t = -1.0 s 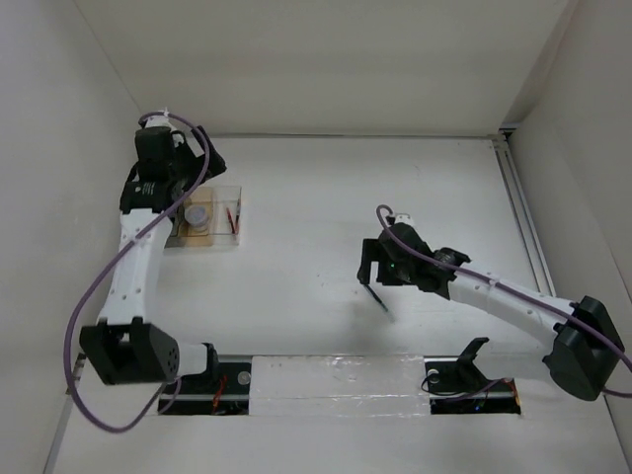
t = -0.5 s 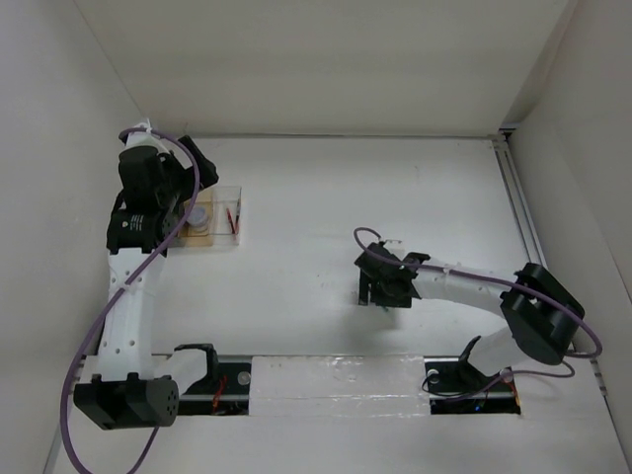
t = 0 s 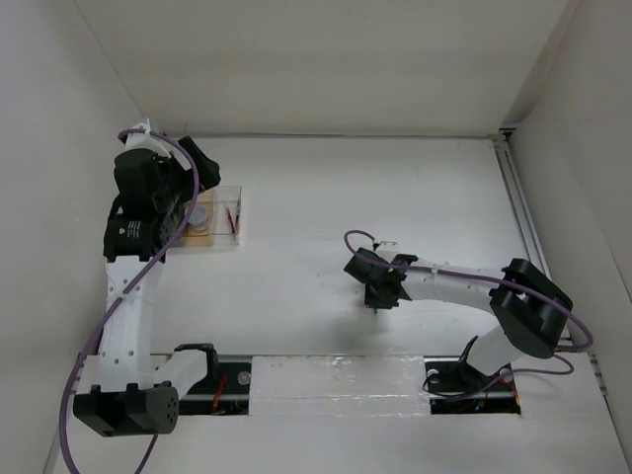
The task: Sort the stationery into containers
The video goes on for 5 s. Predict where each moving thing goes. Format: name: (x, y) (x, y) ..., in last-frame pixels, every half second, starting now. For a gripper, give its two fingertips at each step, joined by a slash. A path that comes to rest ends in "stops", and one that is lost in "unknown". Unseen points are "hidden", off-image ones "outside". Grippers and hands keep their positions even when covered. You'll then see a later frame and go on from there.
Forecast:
green pen: (375, 298) (357, 284) (294, 227) (277, 222) (260, 217) (240, 197) (229, 196) (225, 206) (224, 214) (219, 216) (219, 216)
robot's left gripper: (180, 180)/(216, 164) (216, 179)/(246, 171) (250, 184)/(270, 181) (257, 184)/(267, 183) (262, 183)/(263, 183) (237, 168)/(238, 167) (220, 179)/(222, 179) (216, 184)/(218, 184) (210, 192)/(225, 186) (188, 171)/(222, 155) (159, 231)/(198, 214)
robot's right gripper: (373, 306)/(376, 306) (359, 295)/(359, 295) (291, 232)/(291, 232) (267, 221)/(267, 221) (259, 217)/(259, 217) (279, 212)/(291, 210) (317, 230)/(329, 226) (325, 248)/(337, 244) (327, 251)/(339, 246) (335, 240)/(363, 234) (414, 219)/(449, 221)

